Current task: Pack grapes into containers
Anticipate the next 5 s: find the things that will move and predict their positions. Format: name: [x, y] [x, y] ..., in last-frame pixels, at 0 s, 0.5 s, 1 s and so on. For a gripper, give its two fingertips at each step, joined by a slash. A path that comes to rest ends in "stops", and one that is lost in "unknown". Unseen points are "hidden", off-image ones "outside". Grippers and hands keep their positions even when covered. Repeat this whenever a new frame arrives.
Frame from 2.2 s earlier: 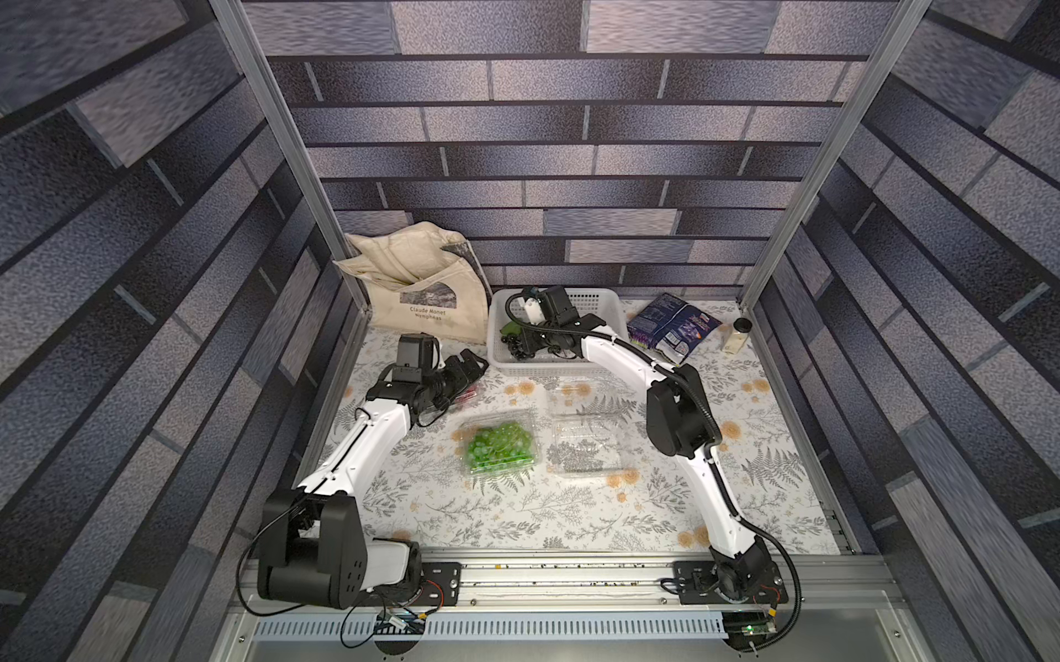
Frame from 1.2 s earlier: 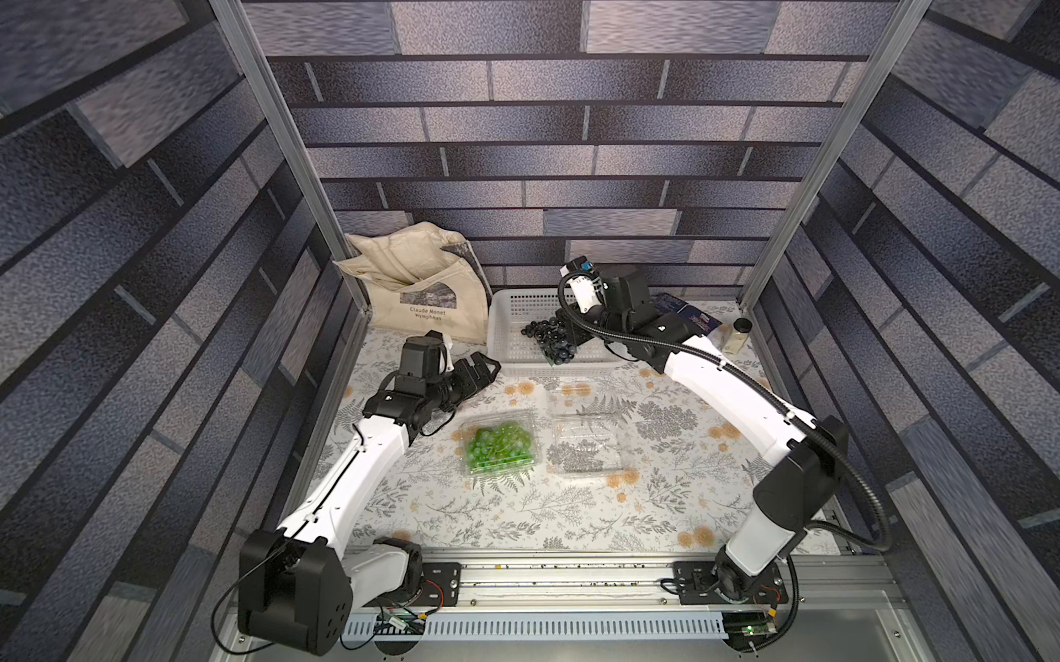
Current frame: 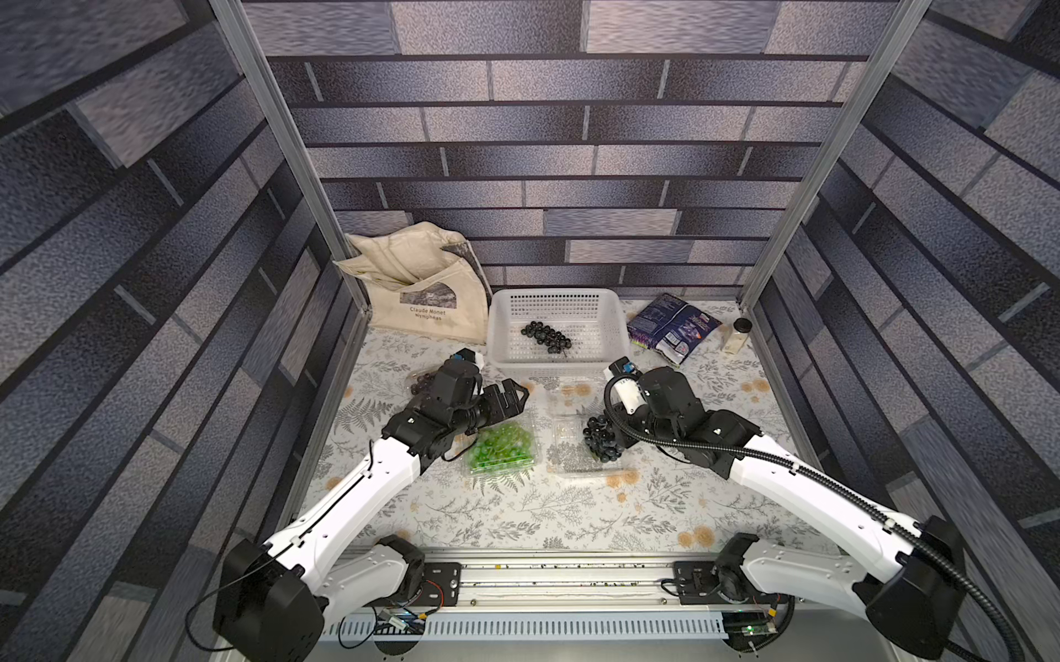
black grape bunch with green leaf: [603, 437] [609, 440] [594, 449] [581, 449] stops
small black grape bunch: [547, 336] [547, 336] [547, 336] [547, 336] [547, 336] [549, 337] [548, 337] [548, 336] [553, 338] [565, 319] [566, 311]
robot's right gripper: [605, 412]/[606, 412] [610, 414]/[611, 414] [600, 426]/[600, 426] [579, 424]/[580, 423] [580, 438]/[581, 438] [589, 438]/[606, 430] [586, 440]/[595, 436] [584, 463]/[592, 459] [591, 452]/[600, 449] [586, 442]/[595, 438] [586, 421]/[599, 416]

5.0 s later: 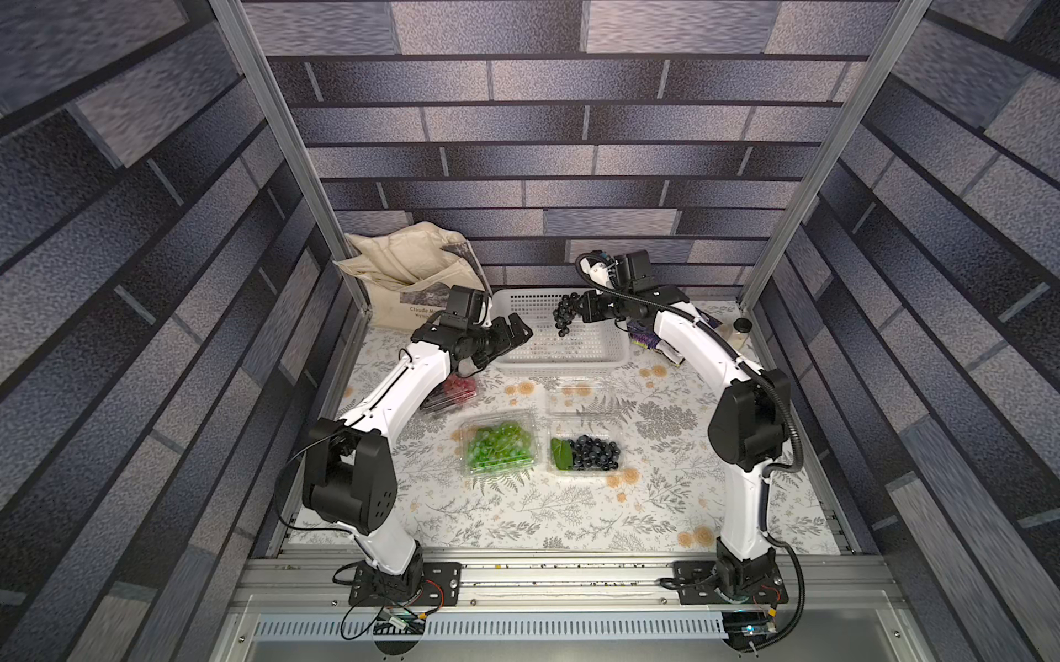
small black grape bunch: [566, 311] [578, 306] [577, 327] [575, 355] [575, 386] [575, 417] [574, 424] [571, 426] stops
robot's left gripper: [496, 401]/[530, 387] [496, 361]/[528, 343] [499, 350]/[530, 333] [500, 352]/[531, 334] [500, 353]/[530, 335] [500, 354]/[530, 336] [502, 354]/[532, 336] [501, 351]/[532, 334] [505, 365]/[537, 349] [506, 388]/[540, 373] [507, 395]/[543, 380]
robot's right gripper: [586, 421]/[599, 416] [571, 331]/[585, 330] [562, 335]/[579, 335] [561, 343]/[573, 342] [559, 349]/[573, 348] [566, 349]/[567, 349] [570, 312]/[571, 312] [576, 304]/[577, 304] [585, 332]/[586, 332] [589, 404]/[590, 404] [580, 423]/[581, 423]

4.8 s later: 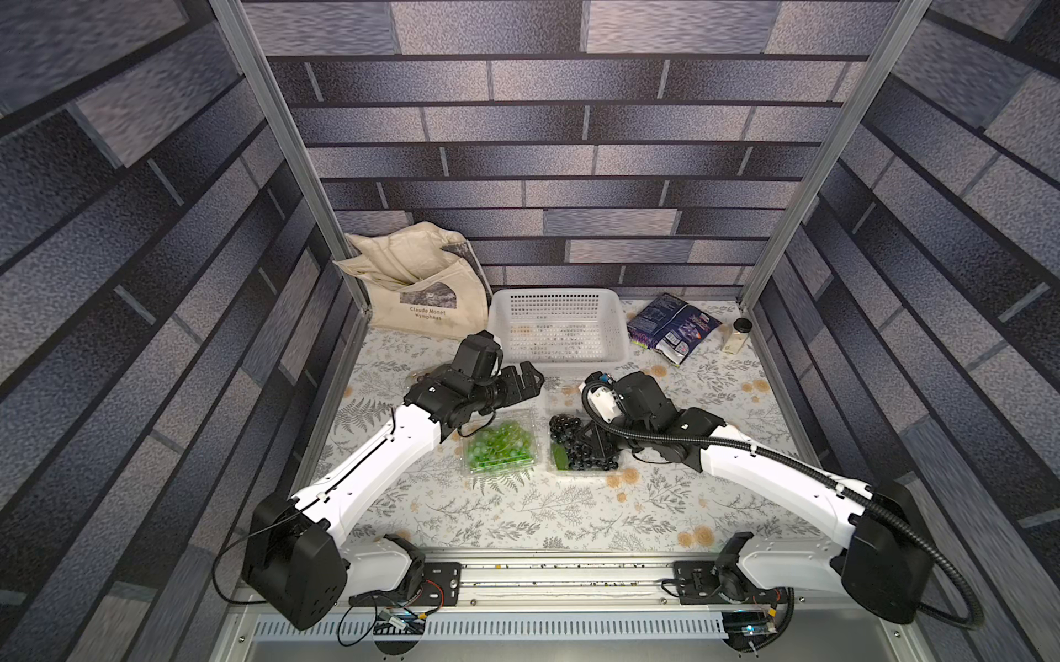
robot's left gripper: [507, 395]/[542, 380] [507, 394]/[543, 379] [507, 394]/[543, 380] [508, 394]/[544, 380] [509, 394]/[545, 380] [511, 397]/[548, 384] [513, 400]/[549, 387] [516, 400]/[552, 387] [528, 407]/[564, 395] [540, 398]/[573, 385] [538, 395]/[570, 381]
robot's right gripper: [585, 423]/[585, 423] [577, 424]/[578, 424] [572, 435]/[573, 435] [586, 438]/[587, 438] [601, 439]/[604, 438] [602, 431]/[617, 426] [585, 429]/[594, 426] [582, 437]/[590, 435] [598, 406]/[619, 405] [616, 399]/[636, 405] [611, 397]/[630, 405]

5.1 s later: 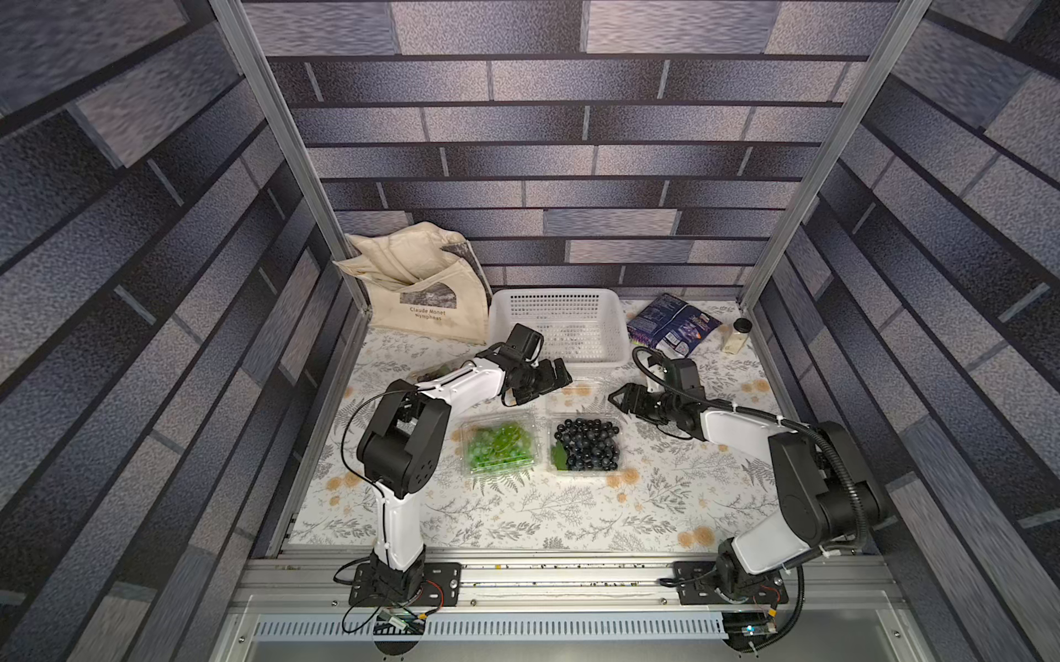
clear plastic clamshell container: [585, 429] [585, 429] [586, 427] [589, 430] [591, 434] [591, 435] [591, 435] [591, 437] [592, 443] [593, 452] [593, 456]
robot's left gripper: [539, 394]/[571, 380] [543, 397]/[575, 384] [552, 396]/[584, 383] [555, 397]/[588, 385] [559, 406]/[594, 396] [558, 402]/[593, 392] [555, 394]/[590, 383] [551, 381]/[587, 371] [556, 394]/[594, 388] [568, 438]/[608, 441] [573, 453]/[613, 457]
robot's right gripper: [611, 397]/[629, 405] [604, 396]/[620, 403] [600, 387]/[612, 395] [603, 391]/[616, 398] [607, 395]/[619, 402] [608, 394]/[622, 400] [604, 380]/[617, 386] [603, 382]/[616, 386] [610, 408]/[621, 410] [621, 453]/[631, 454] [630, 480]/[639, 481]

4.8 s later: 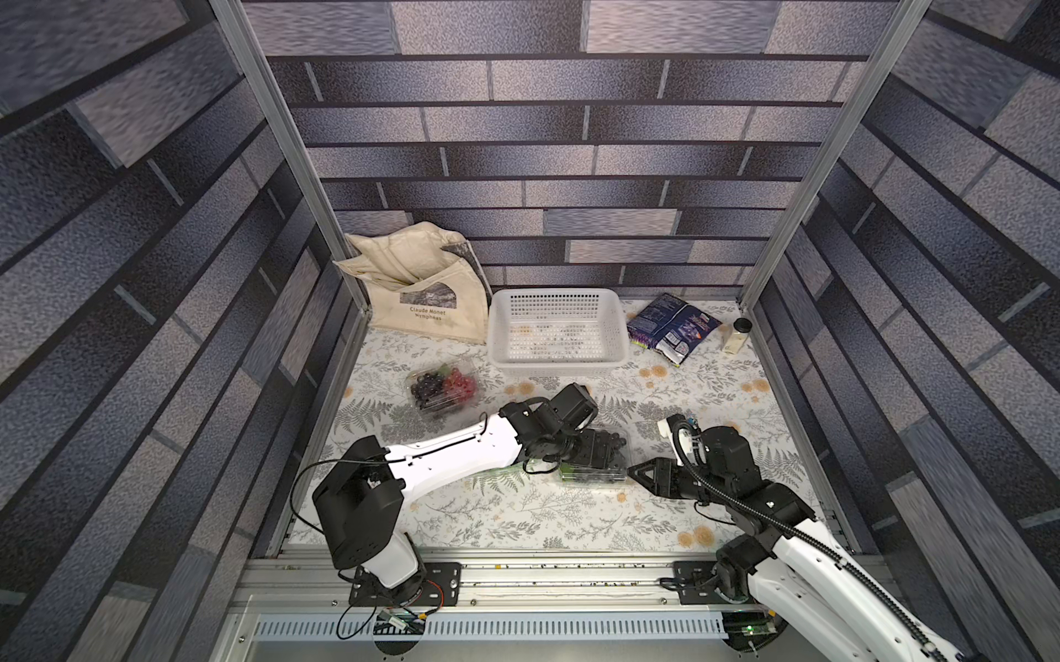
black grape bunch with green leaf: [593, 467] [592, 466] [591, 463] [587, 452] [585, 445] stops
clear plastic clamshell container: [593, 457] [592, 456] [590, 453] [585, 444] [581, 439] stops
robot's left gripper: [572, 452]/[612, 457] [573, 451]/[613, 455] [571, 443]/[610, 444] [565, 437]/[604, 437] [573, 424]/[613, 427] [571, 430]/[610, 434] [571, 430]/[611, 435] [571, 430]/[611, 435] [572, 430]/[611, 435] [564, 426]/[604, 427] [549, 444]/[590, 439]
robot's right gripper: [628, 472]/[637, 473] [625, 493]/[635, 494] [614, 488]/[623, 489] [599, 460]/[609, 461] [618, 459]/[629, 461] [636, 449]/[645, 454] [632, 433]/[638, 440] [626, 431]/[629, 436] [624, 430]/[625, 431] [627, 418]/[636, 428] [629, 403]/[648, 411]

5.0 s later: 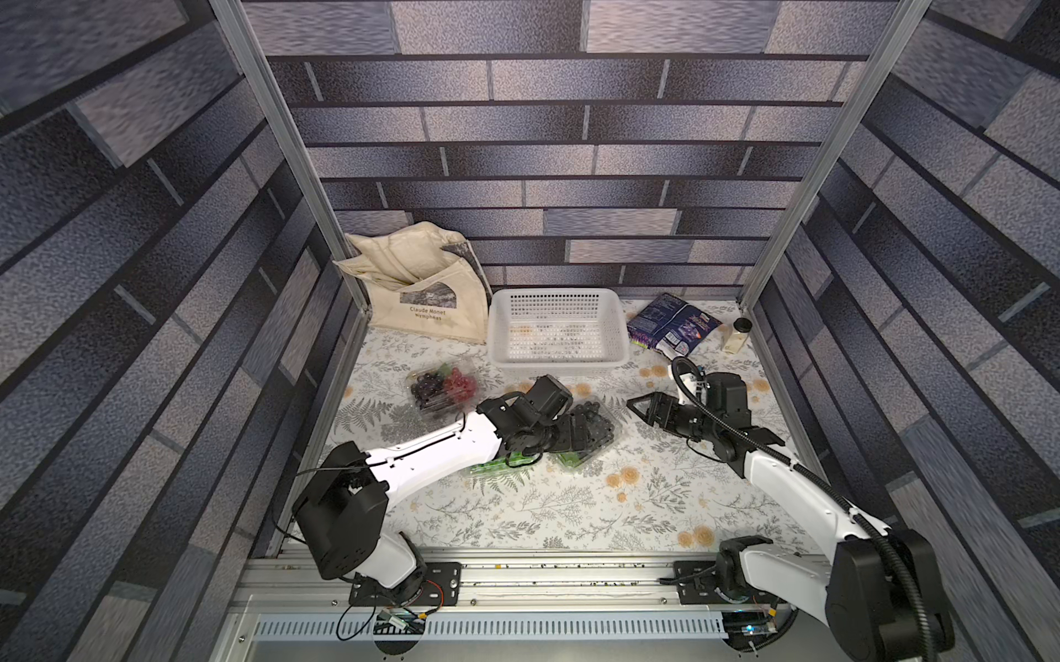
black grape bunch with green leaf: [585, 442] [591, 439] [598, 434] [606, 431] stops
small black grape bunch: [585, 424] [591, 419] [600, 414] [609, 413] stops
clear plastic clamshell container: [585, 435] [591, 430] [598, 425] [607, 425] stops
robot's left gripper: [549, 444]/[590, 439] [551, 443]/[590, 436] [561, 425]/[600, 418] [579, 408]/[616, 401] [562, 412]/[596, 405] [564, 434]/[586, 428] [568, 431]/[583, 424] [572, 429]/[584, 422] [559, 434]/[573, 424] [569, 435]/[583, 427] [570, 437]/[580, 429]
robot's right gripper: [629, 403]/[648, 411] [624, 405]/[642, 415] [615, 410]/[634, 418] [635, 415]/[659, 423] [640, 422]/[650, 424] [615, 422]/[616, 422] [607, 416]/[607, 416] stops

